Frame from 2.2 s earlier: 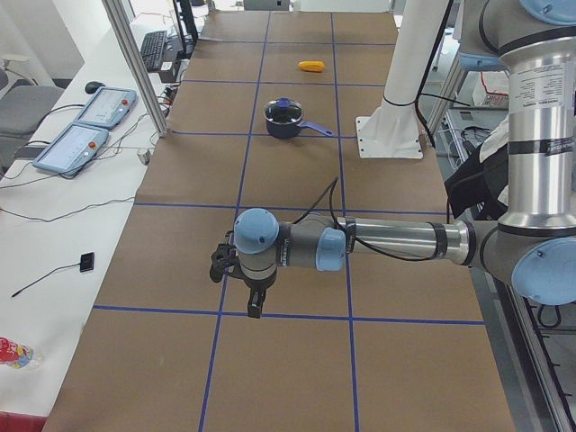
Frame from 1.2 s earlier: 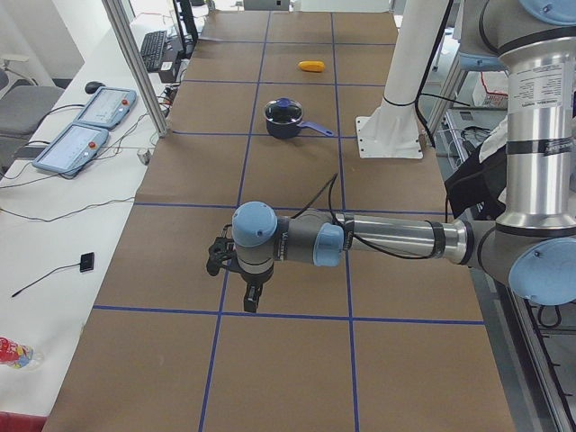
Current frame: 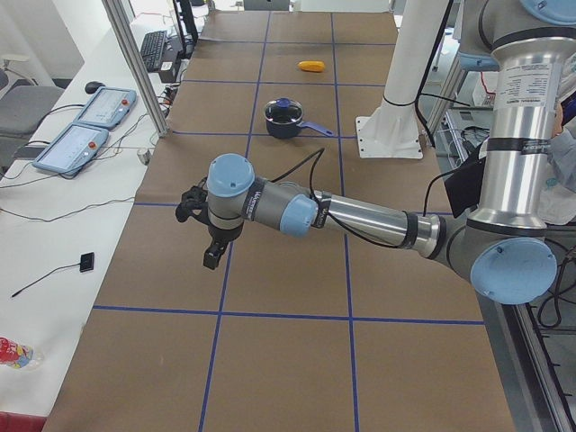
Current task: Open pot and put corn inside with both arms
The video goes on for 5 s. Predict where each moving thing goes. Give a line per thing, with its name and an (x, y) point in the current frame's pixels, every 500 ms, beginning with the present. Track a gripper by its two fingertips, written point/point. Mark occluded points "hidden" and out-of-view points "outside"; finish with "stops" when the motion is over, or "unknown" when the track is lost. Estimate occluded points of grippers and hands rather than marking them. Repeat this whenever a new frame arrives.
robot's left gripper: (214, 263)/(230, 236) (208, 212)/(223, 188) (231, 165)/(238, 144) (258, 127)/(261, 110) (270, 104)/(272, 91) (279, 105)/(280, 92) (281, 108)/(282, 96) (282, 109)/(284, 97) (283, 113)/(284, 102) (283, 110)/(285, 101) (287, 101)/(289, 92)
robot's right gripper: (269, 2)/outside (264, 9)/(261, 2) (262, 13)/(260, 6) stops

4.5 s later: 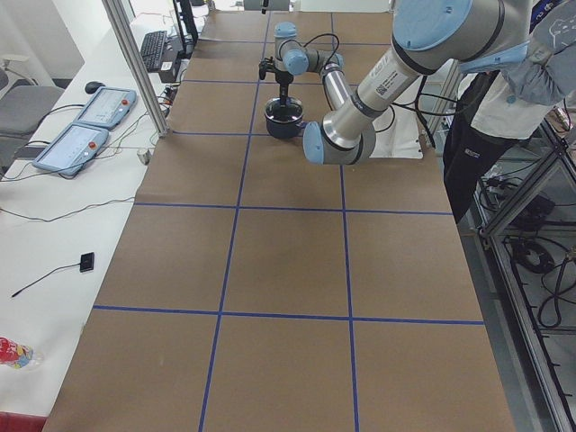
glass lid with blue knob: (284, 109) (285, 114) (285, 122) (279, 163) (278, 199) (280, 230) (281, 236) (280, 239) stops
robot's left gripper: (283, 110)/(284, 101) (287, 101)/(288, 92) (283, 123)/(287, 113) (272, 164)/(280, 154) (274, 203)/(284, 193) (275, 233)/(285, 221) (275, 240)/(286, 229) (273, 241)/(285, 229) (262, 239)/(277, 221) (231, 257)/(248, 235) (226, 291)/(241, 262)
robot's right gripper: (264, 14)/(263, 7) (264, 14)/(263, 7) (264, 14)/(263, 7) (265, 15)/(264, 8) (265, 16)/(265, 9) (265, 16)/(265, 9) (265, 17)/(264, 10) (265, 17)/(264, 10) (264, 18)/(264, 11) (270, 26)/(270, 19) (286, 37)/(286, 29)

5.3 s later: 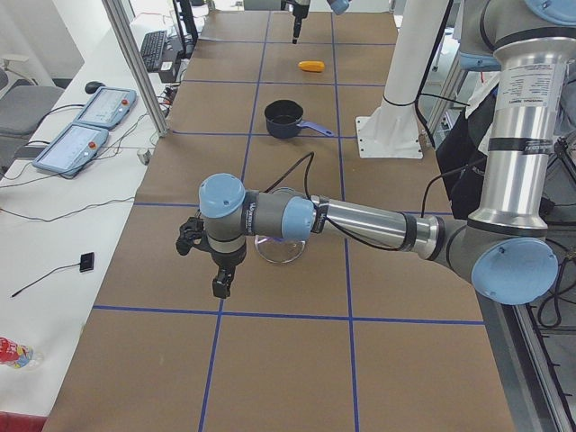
yellow corn cob: (311, 66) (311, 66) (311, 66) (308, 68) (295, 75) (284, 84) (278, 100) (278, 114) (288, 119) stops
robot's left gripper: (226, 294)/(238, 263) (227, 291)/(237, 260) (228, 286)/(238, 255) (227, 285)/(238, 254) (229, 287)/(239, 256) (233, 291)/(242, 260) (233, 293)/(242, 261) (233, 293)/(243, 262) (234, 295)/(243, 263) (236, 299)/(244, 267) (244, 309)/(251, 277)
robot's right gripper: (293, 44)/(294, 36) (305, 60)/(306, 51) (309, 70)/(310, 61) (310, 71)/(310, 67) (300, 74)/(300, 71) (280, 90)/(281, 86) (269, 101)/(271, 97) (265, 106)/(271, 96) (251, 83)/(257, 72) (246, 41)/(246, 29) (262, 6)/outside

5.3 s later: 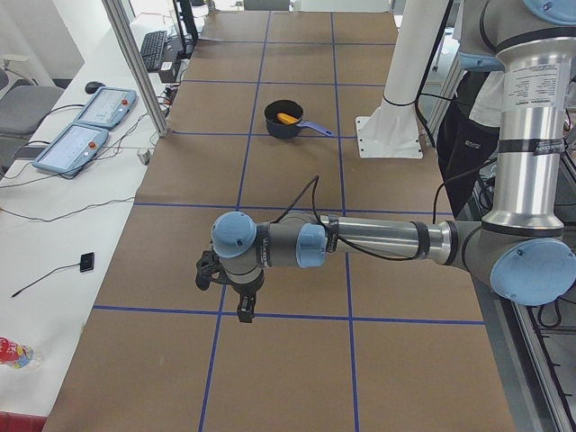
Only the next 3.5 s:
robot's left gripper: (250, 315)/(256, 282) (257, 320)/(262, 287) (261, 322)/(266, 289) (263, 323)/(268, 290) (265, 322)/(269, 289) (266, 322)/(270, 288) stops

